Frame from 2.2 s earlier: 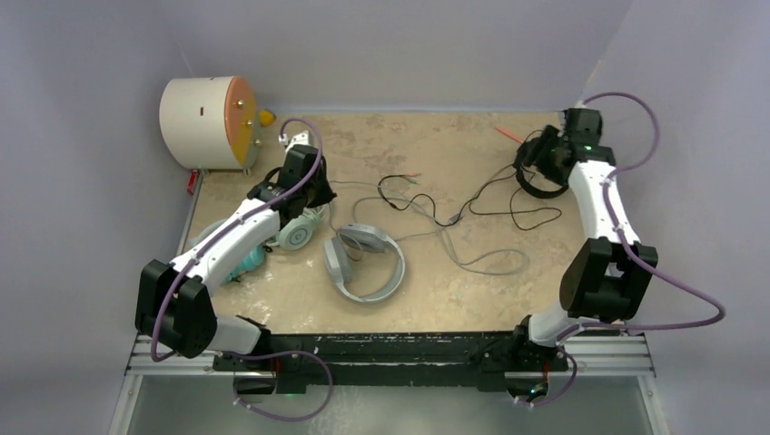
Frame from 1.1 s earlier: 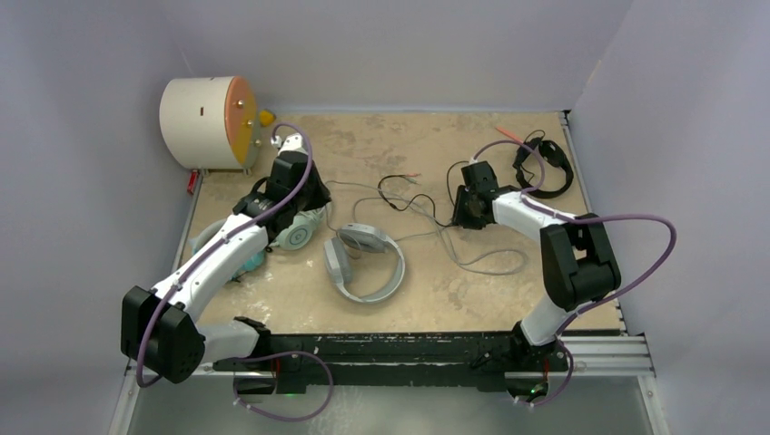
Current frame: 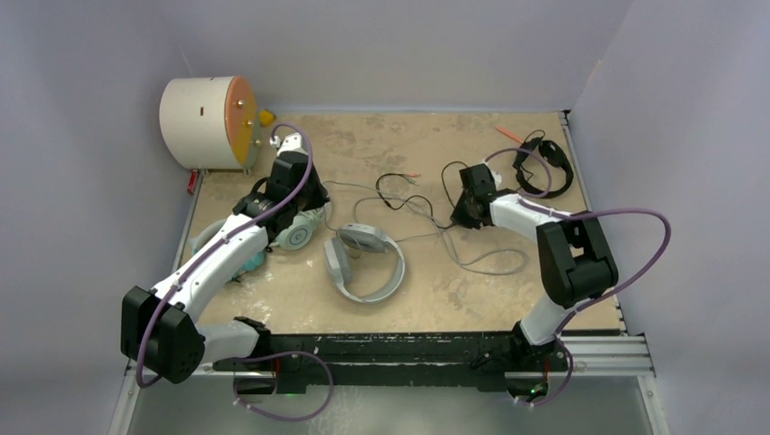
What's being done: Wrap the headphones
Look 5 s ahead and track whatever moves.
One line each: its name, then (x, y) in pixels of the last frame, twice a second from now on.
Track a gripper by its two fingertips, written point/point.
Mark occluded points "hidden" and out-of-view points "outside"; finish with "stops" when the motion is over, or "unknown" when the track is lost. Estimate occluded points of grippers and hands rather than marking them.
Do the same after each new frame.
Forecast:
robot's left gripper: (323, 192)/(325, 191) (291, 196)/(292, 195) (295, 192)/(296, 191) (314, 186)/(315, 186) (312, 186)/(313, 185) (310, 185)/(312, 184) (315, 188)/(317, 187) (277, 195)/(278, 194) (326, 178)/(329, 177) (409, 230)/(416, 236) (355, 237)/(386, 248)
robot's right gripper: (456, 221)/(456, 221) (564, 168)/(564, 168) (533, 164)/(548, 181) (457, 212)/(474, 222) (449, 221)/(460, 228) (491, 160)/(491, 160) (534, 117)/(534, 117) (563, 153)/(563, 153) (524, 152)/(544, 169) (446, 200)/(466, 204) (422, 228)/(441, 221)

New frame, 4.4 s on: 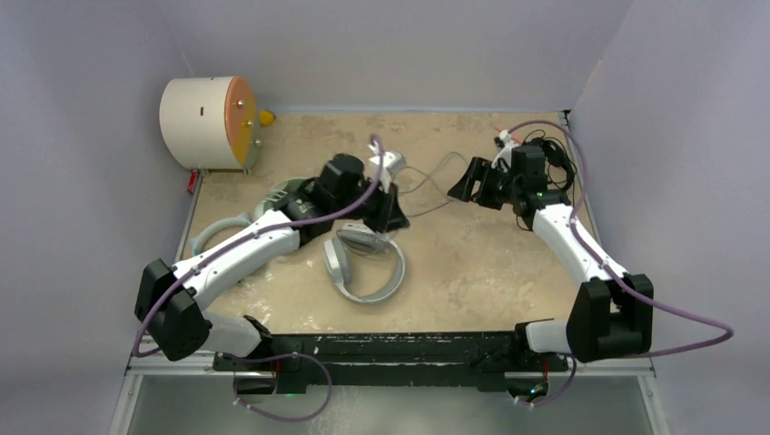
gray headphones with cable: (365, 261) (365, 261) (365, 260) (367, 258) (366, 259) (369, 257) (379, 250) (384, 247) (389, 245) stops
robot's left gripper: (406, 221)/(408, 223) (363, 233)/(393, 245) (333, 263)/(360, 263) (344, 247)/(364, 244) (329, 253)/(358, 248) (324, 275)/(348, 266) (346, 246)/(364, 245) (368, 207)/(396, 211) (338, 233)/(368, 226) (341, 262)/(361, 252) (345, 271)/(363, 260)
robot's right gripper: (449, 192)/(469, 197) (429, 222)/(449, 218) (388, 239)/(411, 224) (385, 252)/(402, 242) (393, 264)/(412, 256) (389, 246)/(404, 240) (402, 263)/(413, 260) (393, 282)/(410, 279) (390, 282)/(409, 277) (375, 308)/(391, 295) (375, 286)/(375, 286)

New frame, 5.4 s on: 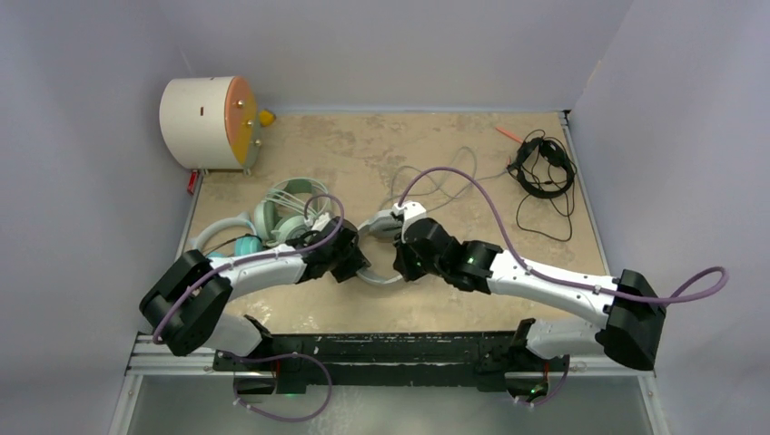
gray headphones with cable: (391, 245) (390, 246) (390, 246) (390, 246) (390, 246) (391, 246) (391, 246) (389, 235) (384, 202) (389, 176) (391, 171)
robot's left gripper: (356, 270)/(367, 263) (349, 254)/(352, 254) (347, 253)/(352, 252) (347, 252)/(355, 251) (343, 255)/(364, 249) (341, 272)/(360, 262) (350, 271)/(362, 264) (350, 256)/(352, 255) (336, 215)/(339, 214) (339, 189)/(342, 188) (346, 188)/(349, 187)
robot's right gripper: (396, 264)/(396, 264) (426, 250)/(450, 245) (400, 258)/(429, 252) (401, 260)/(431, 256) (402, 258)/(427, 258) (406, 258)/(427, 261) (408, 258)/(426, 263) (408, 256)/(431, 255) (417, 261)/(437, 249) (408, 268)/(421, 248) (373, 264)/(388, 237)

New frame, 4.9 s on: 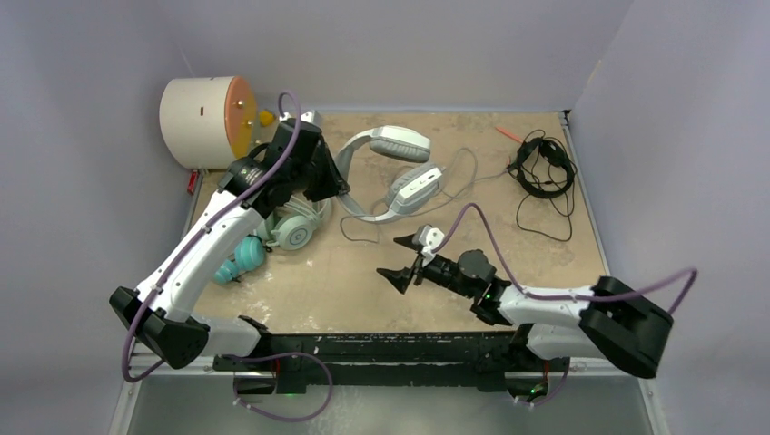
gray headphones with cable: (392, 172) (382, 163) (372, 155) (367, 196) (368, 196) (370, 194) (374, 188) (375, 186) (368, 193) (362, 204) (365, 224)
robot's left gripper: (346, 188)/(348, 187) (343, 189)/(345, 187) (325, 174)/(327, 173) (318, 207)/(321, 206) (317, 207)/(320, 206) (324, 205)/(327, 204) (329, 200)/(332, 199) (331, 199)/(334, 198) (317, 199)/(320, 198) (314, 208)/(316, 208) (315, 214)/(318, 215)
robot's right gripper: (376, 268)/(391, 240) (350, 242)/(354, 236) (377, 241)/(377, 241) (393, 216)/(393, 216) (391, 252)/(391, 252) (383, 284)/(393, 269) (381, 292)/(392, 259) (356, 283)/(365, 256) (355, 258)/(355, 258) (379, 212)/(379, 212) (408, 202)/(408, 202)

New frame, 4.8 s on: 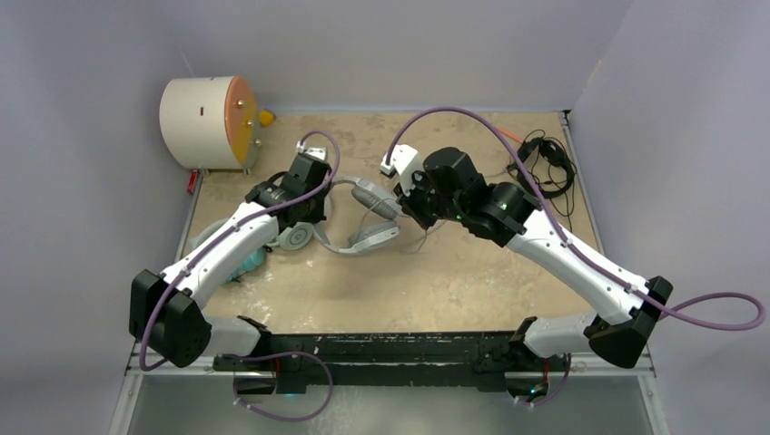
gray headphones with cable: (361, 216) (374, 240) (390, 252) (399, 233) (395, 204) (388, 173) (384, 157) (383, 158) (381, 157) (374, 159) (361, 162)
robot's left gripper: (314, 213)/(316, 213) (333, 230)/(335, 231) (353, 240)/(355, 241) (358, 224)/(360, 224) (362, 200)/(365, 200) (345, 176)/(348, 176) (346, 163)/(349, 163) (346, 164)/(348, 164) (344, 164)/(347, 164) (344, 163)/(346, 162) (315, 163)/(318, 163)
robot's right gripper: (404, 206)/(404, 206) (414, 185)/(415, 184) (426, 193)/(426, 193) (408, 193)/(409, 193) (395, 198)/(400, 193) (396, 230)/(398, 228) (373, 263)/(378, 253) (389, 218)/(412, 204) (373, 212)/(390, 200) (361, 233)/(361, 233) (357, 271)/(357, 271)

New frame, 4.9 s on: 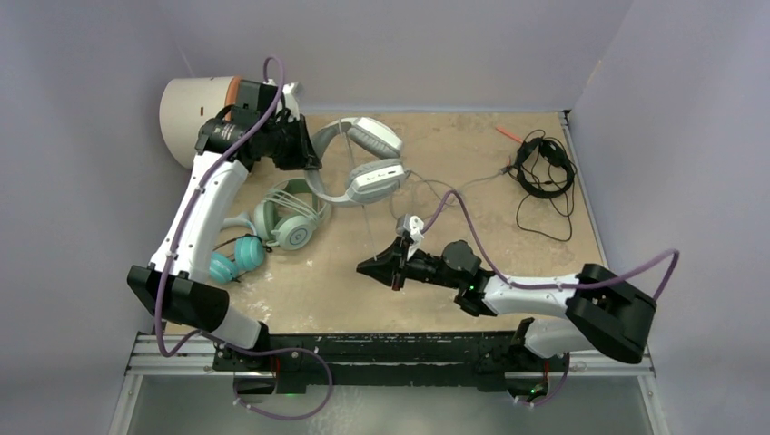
gray headphones with cable: (361, 161) (358, 168) (357, 167) (357, 174) (357, 189) (357, 204) (359, 210) (362, 213) (365, 224) (370, 226) (375, 231)
robot's left gripper: (317, 163)/(320, 162) (313, 181)/(315, 180) (331, 172)/(333, 171) (307, 181)/(310, 180) (303, 186)/(306, 187) (309, 198)/(312, 199) (315, 205)/(318, 205) (322, 207)/(325, 208) (323, 214)/(325, 215) (327, 214)/(330, 215) (334, 220)/(337, 221)
robot's right gripper: (356, 270)/(356, 270) (345, 273)/(345, 273) (341, 278)/(341, 278) (345, 266)/(345, 266) (348, 247)/(349, 246) (348, 232)/(348, 232) (365, 223)/(365, 223) (380, 212)/(380, 212) (387, 191)/(389, 189) (391, 185)/(393, 183) (392, 184)/(394, 183)

